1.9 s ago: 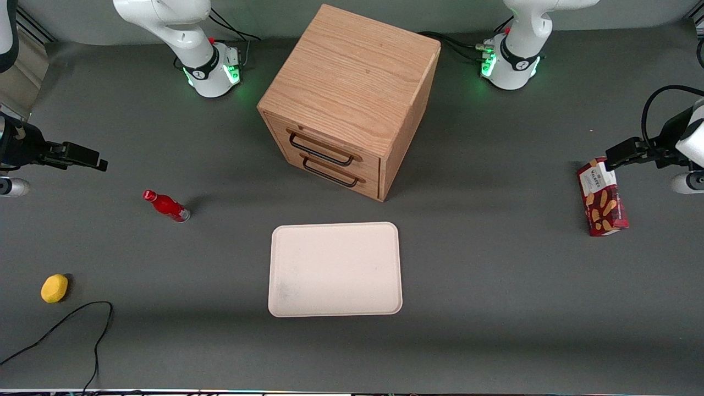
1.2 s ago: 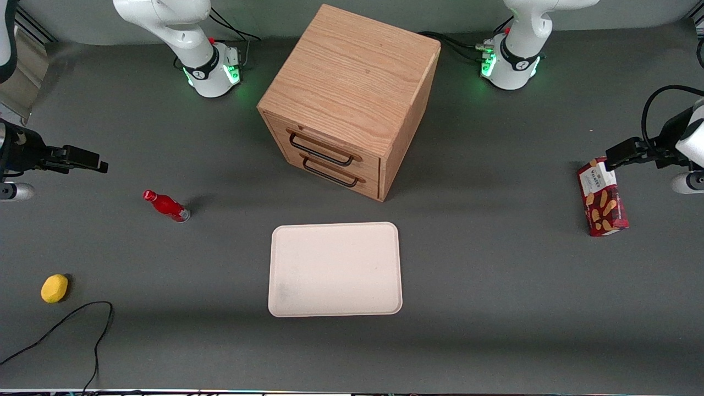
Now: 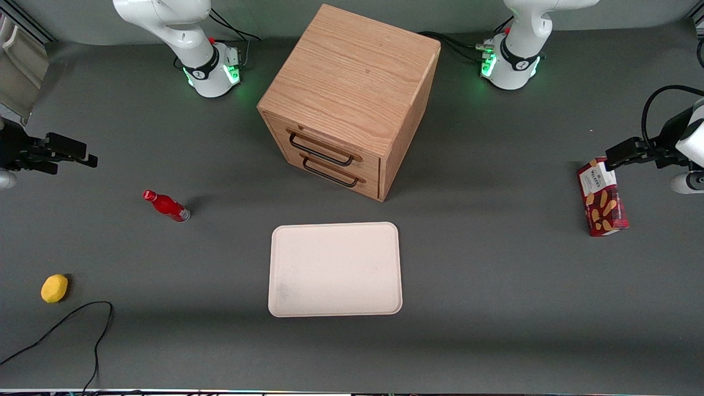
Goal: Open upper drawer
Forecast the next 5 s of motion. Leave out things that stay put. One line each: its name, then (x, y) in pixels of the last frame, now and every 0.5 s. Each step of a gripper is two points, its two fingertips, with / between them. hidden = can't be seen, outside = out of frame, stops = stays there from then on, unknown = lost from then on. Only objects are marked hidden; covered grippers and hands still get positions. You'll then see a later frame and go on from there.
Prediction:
gripper: (60, 170)/(96, 163) (104, 172)/(143, 155) (166, 171)/(202, 147) (232, 177)/(255, 148) (268, 172)/(287, 141) (283, 171)/(301, 139) (294, 174)/(312, 143) (303, 175)/(320, 145) (305, 179)/(322, 150) (307, 182)/(323, 154) (301, 190)/(318, 162)

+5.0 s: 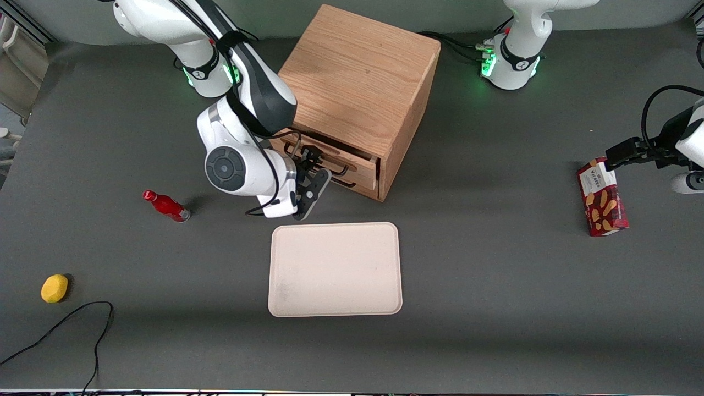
wooden upper drawer with black handle: (343, 111) (340, 116) (337, 123) (334, 129) (330, 135) (327, 141) (324, 148) (320, 155) (317, 162) (313, 168) (311, 172)
gripper: (302, 190)/(319, 161) (297, 196)/(314, 167) (293, 203)/(311, 174) (290, 209)/(308, 180) (281, 218)/(299, 189) (279, 222)/(297, 194) (277, 229)/(296, 201) (270, 239)/(288, 210) (263, 245)/(282, 217) (260, 250)/(278, 222) (257, 254)/(276, 226)

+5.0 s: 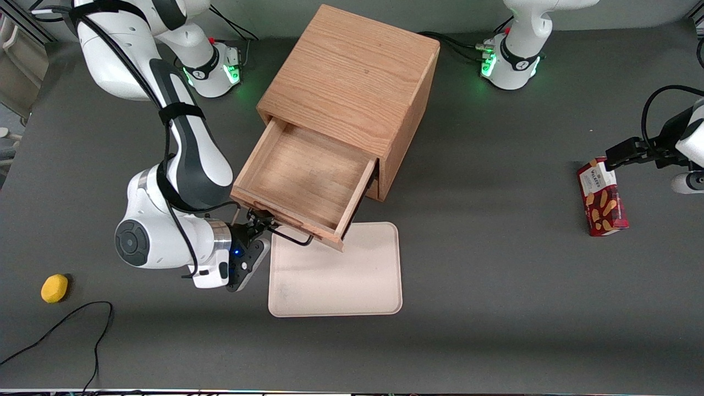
wooden upper drawer with black handle: (311, 172) (309, 175) (307, 179) (305, 183) (303, 186) stops
gripper: (257, 254)/(276, 226) (254, 260)/(273, 231) (252, 264)/(271, 235) (244, 269)/(264, 240) (242, 271)/(262, 243) (241, 273)/(262, 244) (236, 277)/(258, 248) (222, 284)/(245, 254) (187, 278)/(211, 248) (109, 230)/(145, 209) (100, 167)/(138, 160)

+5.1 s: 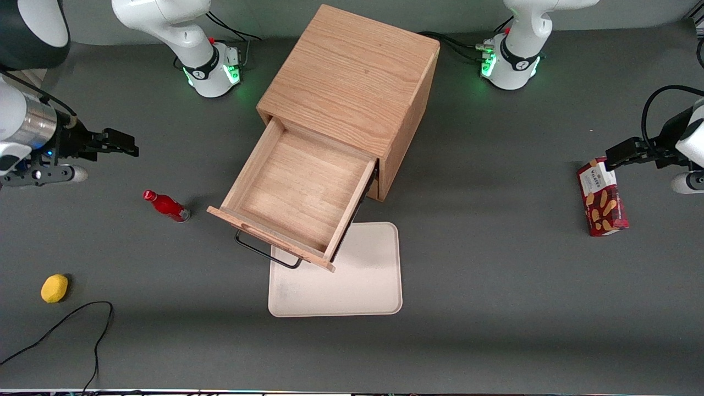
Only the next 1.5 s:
gripper: (98, 157)/(137, 153) (80, 149)/(117, 153) (77, 153)/(115, 157) (62, 143)/(101, 144)

